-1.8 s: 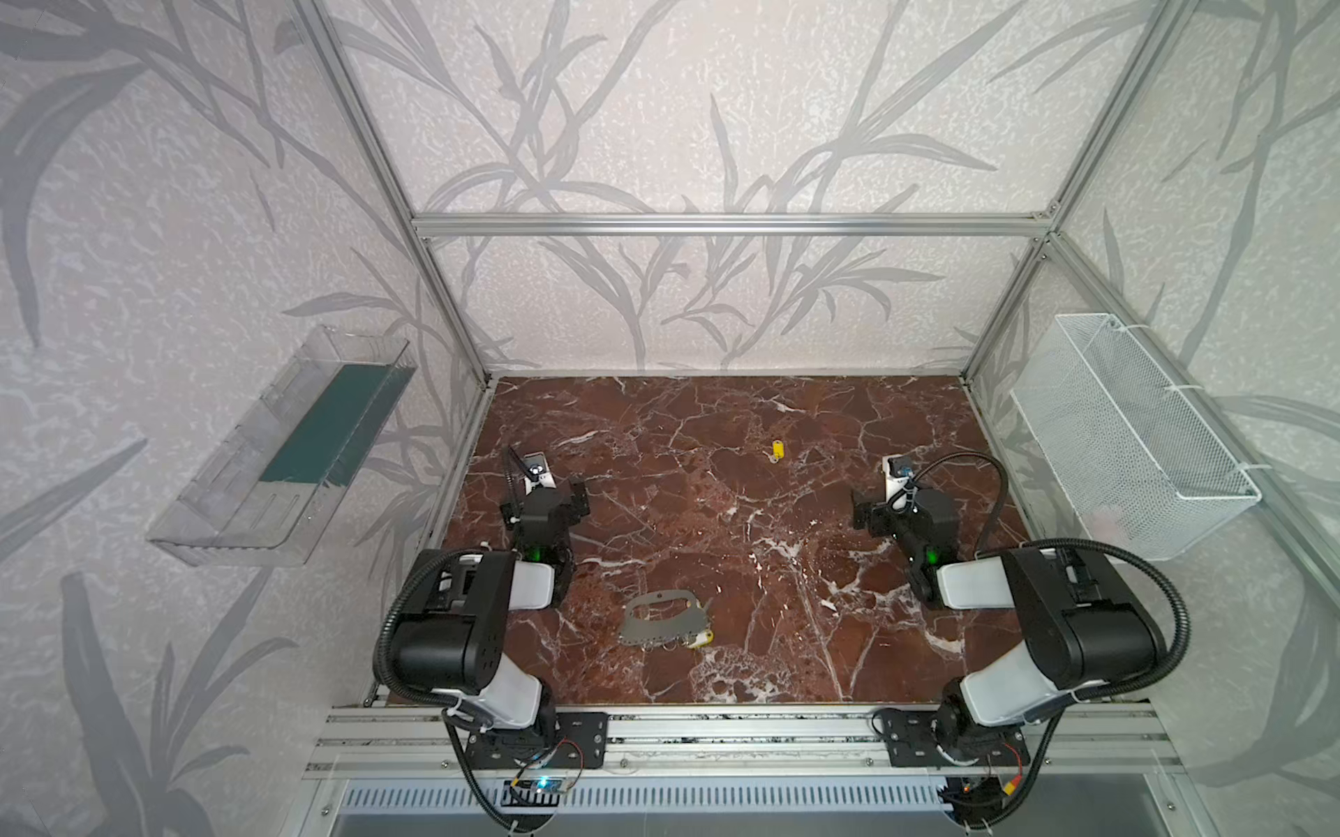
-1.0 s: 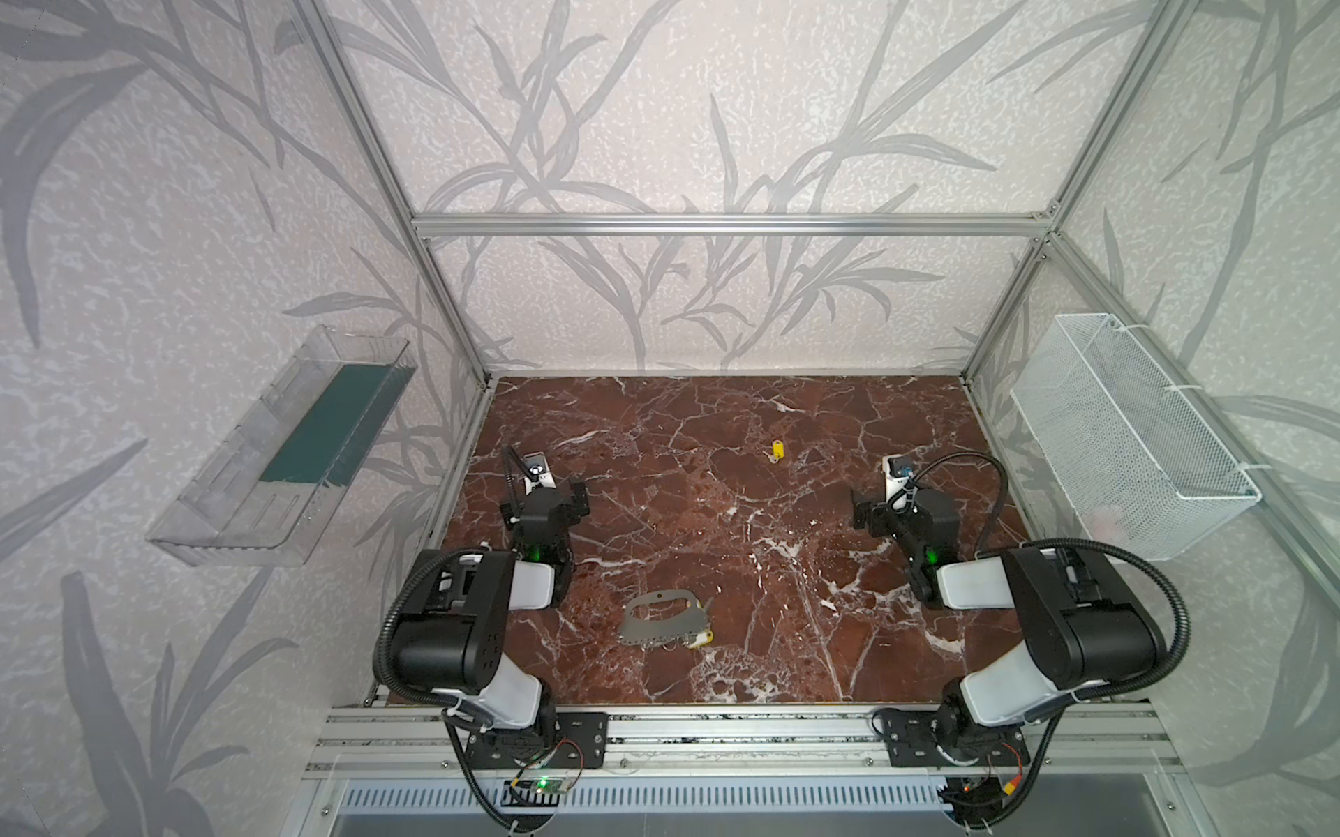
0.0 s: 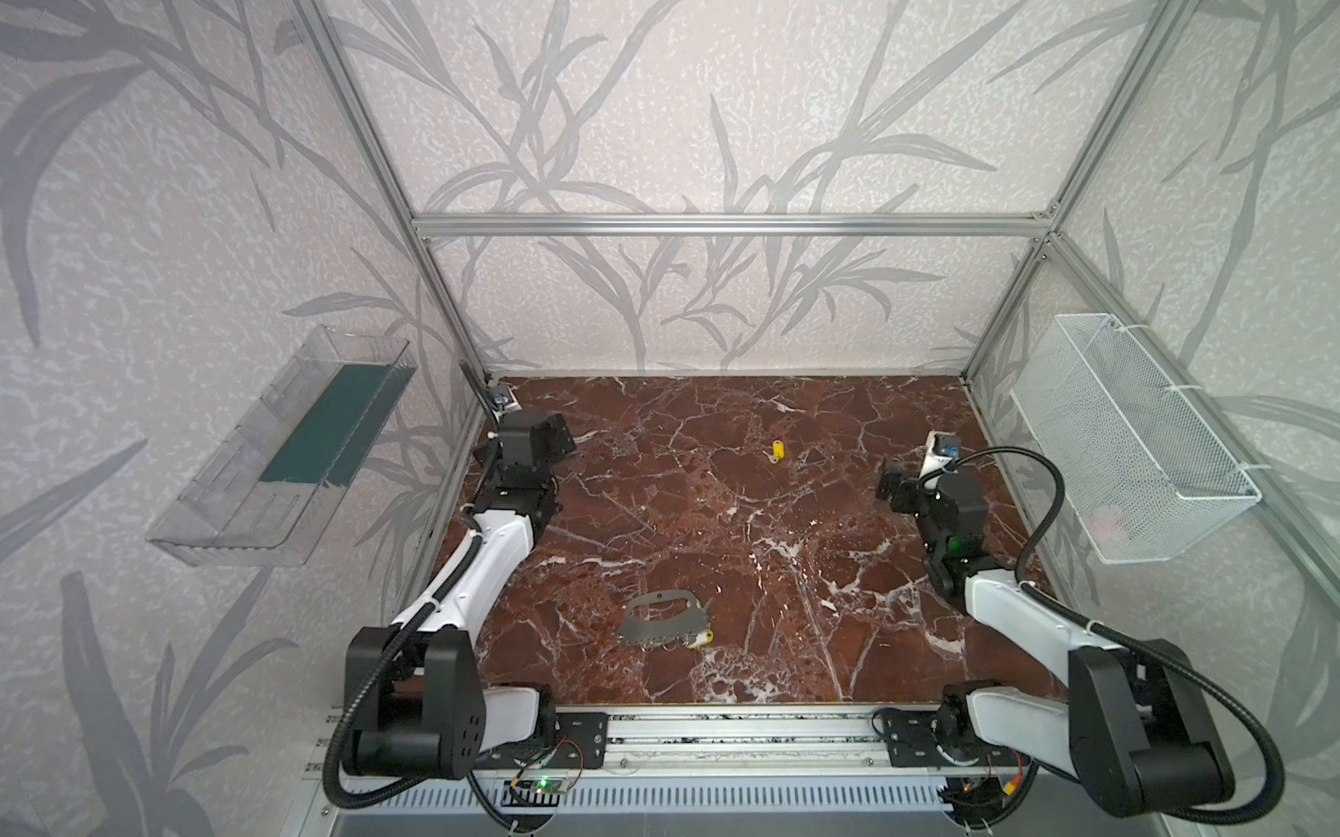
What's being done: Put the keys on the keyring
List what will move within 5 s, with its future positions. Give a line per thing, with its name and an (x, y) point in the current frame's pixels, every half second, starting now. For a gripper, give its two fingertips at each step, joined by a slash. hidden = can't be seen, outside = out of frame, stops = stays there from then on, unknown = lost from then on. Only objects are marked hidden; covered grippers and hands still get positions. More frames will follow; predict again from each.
metal keyring holder plate: (664, 619) (664, 619) (664, 619) (664, 619) (665, 617) (683, 582) (686, 554) stops
key with yellow tag: (701, 638) (701, 638) (701, 638) (701, 638) (701, 638) (692, 630) (683, 597) stops
robot's left gripper: (493, 440)/(545, 418) (526, 483)/(574, 458) (573, 508)/(619, 493) (643, 577)/(659, 574) (659, 611)/(674, 608) (683, 557)/(696, 555) (670, 528)/(688, 524) (648, 574)/(662, 571) (661, 565)/(674, 562) (671, 562)/(678, 561) (672, 553)/(672, 553)
robot's right gripper: (888, 457)/(941, 465) (876, 445)/(917, 464) (805, 461)/(849, 461) (802, 464)/(847, 461) (804, 461)/(849, 458) (804, 461)/(849, 458) (806, 465)/(852, 461) (793, 466)/(836, 458) stops

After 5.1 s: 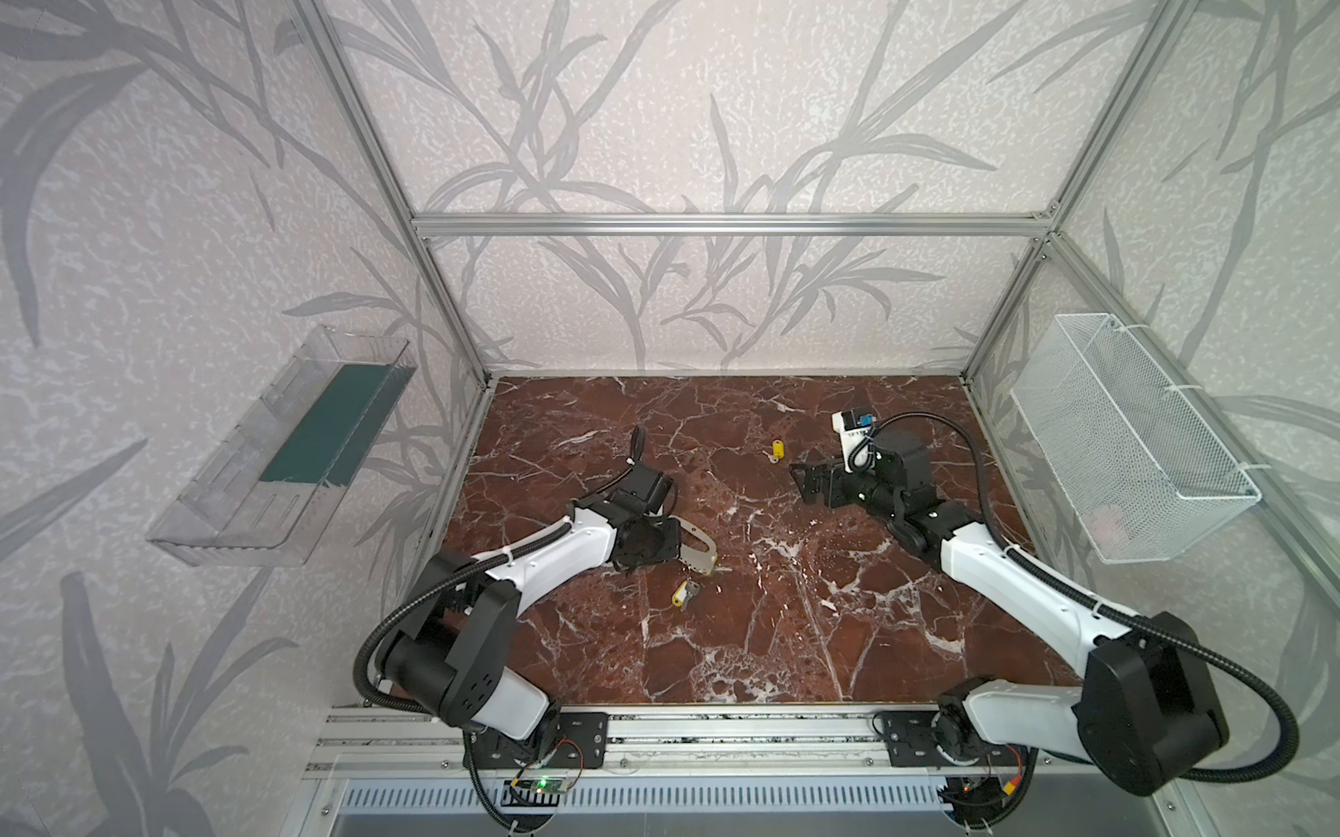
metal keyring holder plate: (683, 546) (668, 515) (678, 485) (713, 441) (723, 417) stops
key with yellow tag: (683, 594) (685, 550) (708, 513) (756, 468) (738, 462) (706, 467) (728, 469) (712, 469) (727, 475) (741, 465) (737, 462)
robot's left gripper: (670, 549)/(670, 549) (666, 508)/(666, 508) (671, 473)/(671, 473) (713, 432)/(713, 433) (728, 414)/(728, 414) stops
robot's right gripper: (791, 467)/(833, 458) (789, 467)/(831, 457) (791, 456)/(817, 448) (770, 424)/(779, 418) (755, 411)/(758, 408) (728, 441)/(732, 435) (742, 425)/(752, 414) (735, 431)/(750, 416) (725, 424)/(739, 408) (729, 428)/(739, 418) (734, 424)/(734, 423)

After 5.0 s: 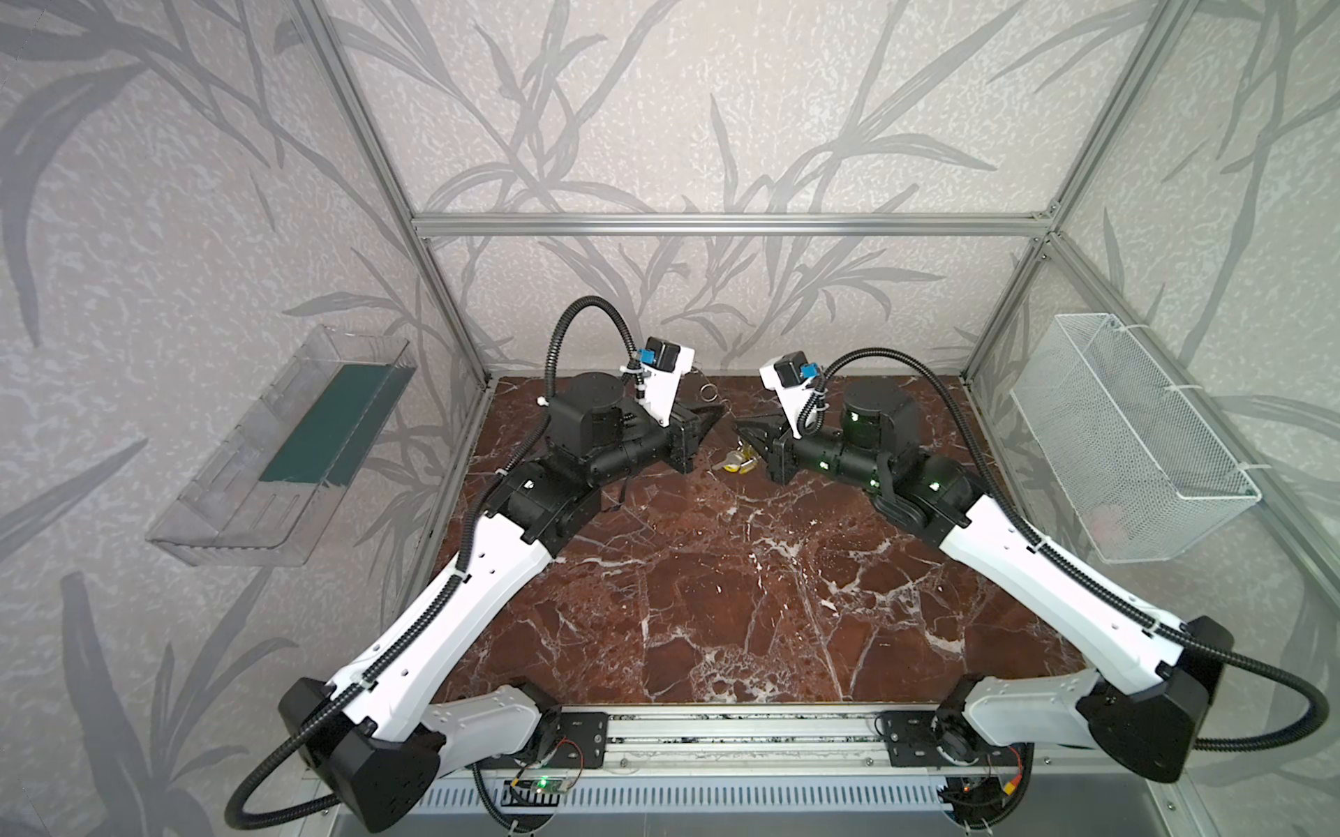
robot's left gripper: (722, 408)/(722, 408) (721, 404)/(721, 404) (724, 396)/(725, 396) (725, 398)/(725, 398) (718, 411)/(726, 415) (706, 415)/(722, 424) (717, 430)/(730, 438) (722, 428)/(733, 435) (723, 420)/(730, 425) (719, 428)/(728, 434) (709, 427)/(723, 435)

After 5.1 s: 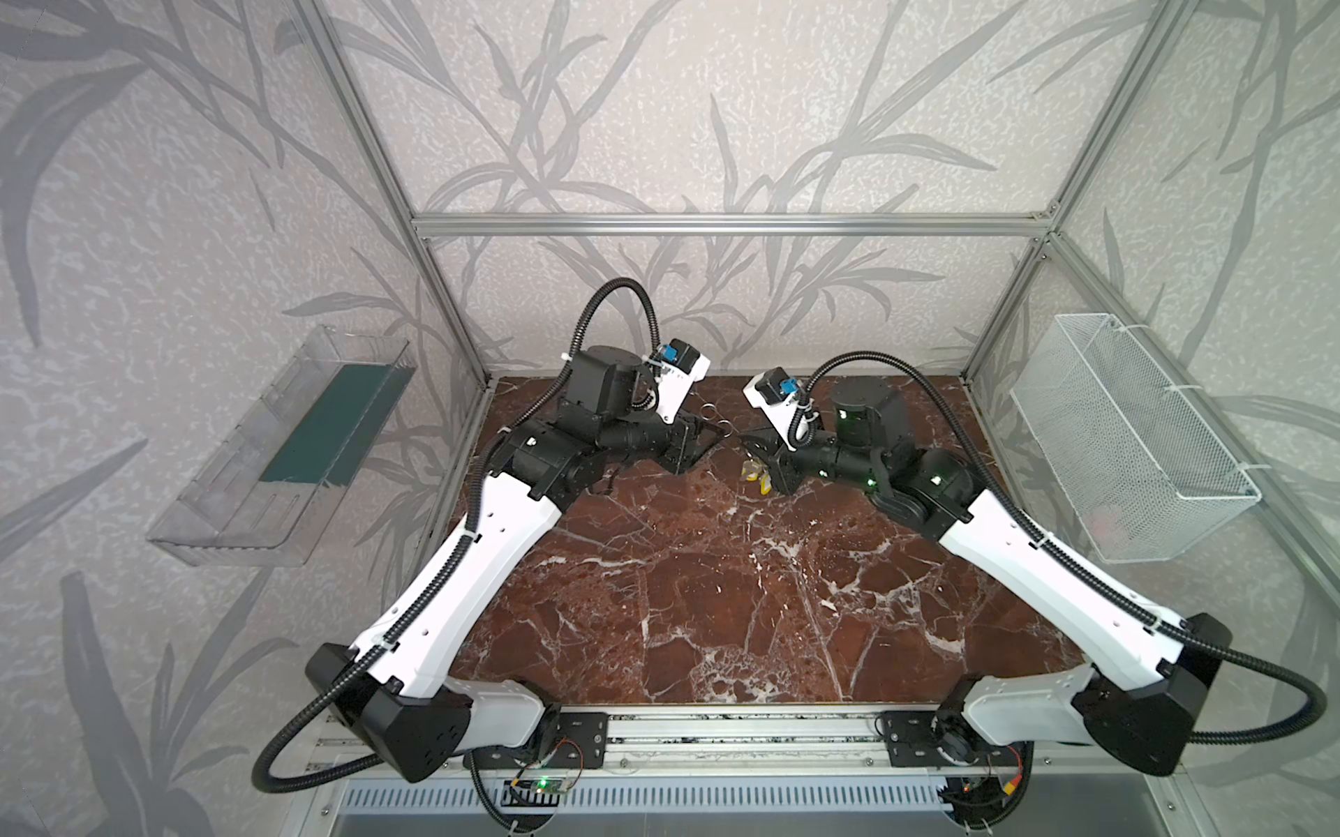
metal keyring holder plate: (716, 421) (718, 421) (720, 421) (720, 421) (720, 421) (724, 425) (733, 420) (745, 399) (753, 388) stops
robot's left gripper: (711, 424)/(725, 433) (722, 423)/(731, 428) (724, 427)/(729, 429) (724, 427)/(725, 428) (724, 424)/(724, 425) (727, 425)/(727, 425) (732, 413)/(732, 413) (749, 397)/(749, 397) (756, 388)/(757, 388) stops
robot's right gripper: (737, 438)/(738, 438) (738, 439)/(739, 439) (738, 439)/(739, 439) (739, 438)/(739, 438) (736, 440)/(736, 440) (735, 441)/(735, 441) (754, 419)/(762, 411) (772, 381)/(777, 377) (771, 378)/(774, 375) (764, 384)/(765, 382) (763, 385)/(763, 385)

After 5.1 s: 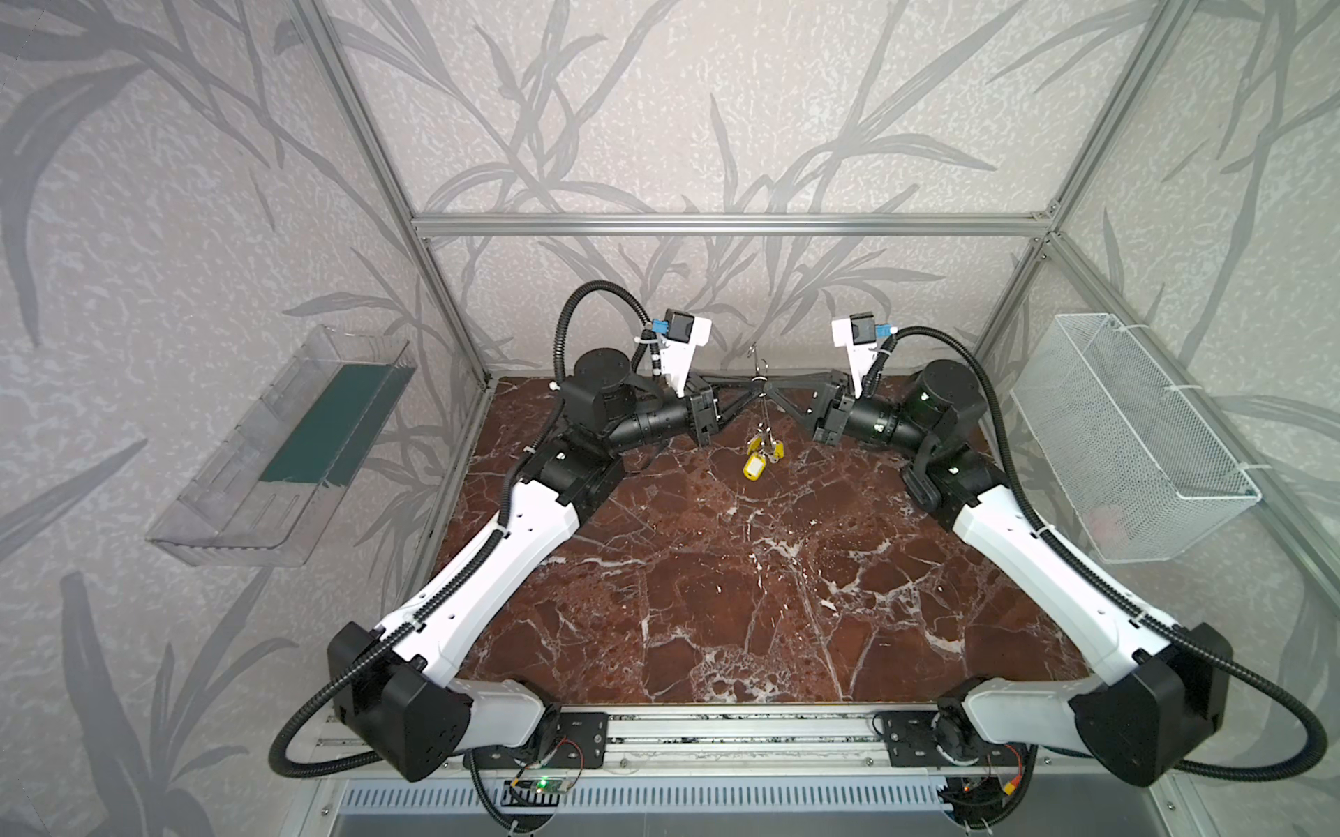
metal keyring holder plate: (758, 387) (760, 410) (760, 416) (754, 421) (747, 423) (747, 414) (747, 394) (752, 379) (755, 370) (762, 370) (770, 370)
key with yellow tag: (754, 465) (745, 483) (733, 485) (724, 492) (733, 496) (750, 488) (768, 466) (757, 461) (754, 447) stops
robot's left gripper: (758, 386)/(761, 389) (734, 383)/(741, 388) (740, 404)/(746, 408) (744, 412)/(748, 415) (749, 417)/(749, 418) (747, 414)/(748, 414) (751, 394)/(751, 394) (751, 376)/(751, 376) (756, 366)/(757, 366) (766, 365)/(767, 365) (769, 368)/(770, 368)
robot's right gripper: (765, 385)/(765, 385) (767, 403)/(767, 403) (762, 414)/(762, 414) (756, 418)/(756, 418) (755, 417)/(755, 417) (765, 408)/(768, 405) (782, 393)/(785, 390) (752, 415)/(754, 412) (779, 388)/(782, 385) (779, 374)/(781, 371) (775, 368)/(777, 367)

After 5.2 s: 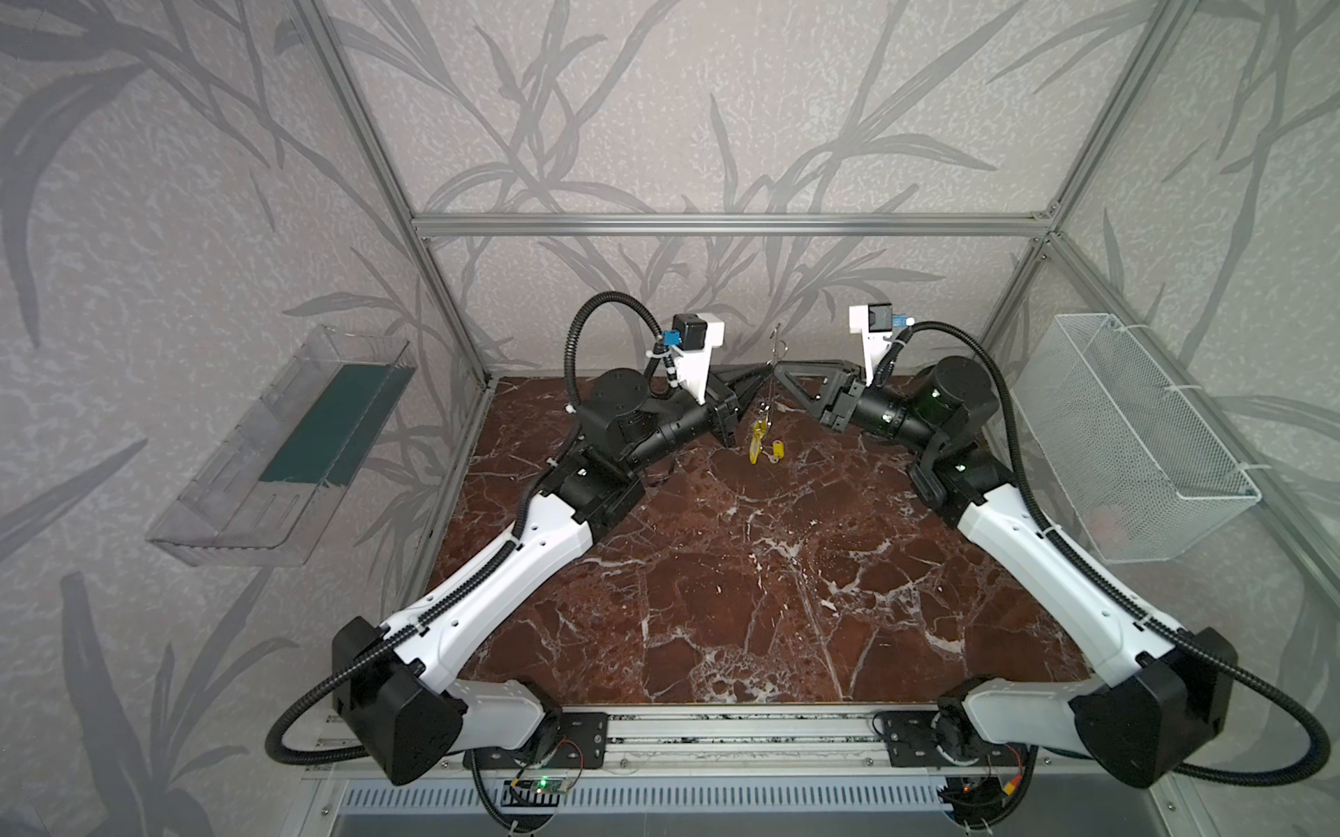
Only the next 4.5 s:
metal keyring holder plate: (773, 370) (768, 380) (761, 400) (755, 421) (755, 427) (757, 428) (760, 425) (764, 421) (760, 409) (750, 402)
key with yellow tag: (756, 442) (763, 458) (747, 469) (722, 472) (729, 483) (743, 494) (752, 493) (760, 492) (769, 477) (767, 457)
robot's left gripper: (771, 369)/(771, 369) (766, 369)/(777, 377) (747, 381)/(756, 388) (752, 411)/(759, 417) (761, 419)/(764, 422) (757, 419)/(762, 423) (763, 426)/(763, 427) (763, 423)/(763, 423) (760, 394)/(760, 394) (751, 388)/(751, 388)
robot's right gripper: (775, 368)/(776, 366) (775, 371)/(775, 371) (777, 400)/(777, 400) (774, 421)/(774, 421) (767, 427)/(767, 427) (766, 428)/(766, 428) (765, 429)/(765, 429) (780, 427)/(787, 417) (809, 404)/(819, 397) (794, 404)/(805, 399)

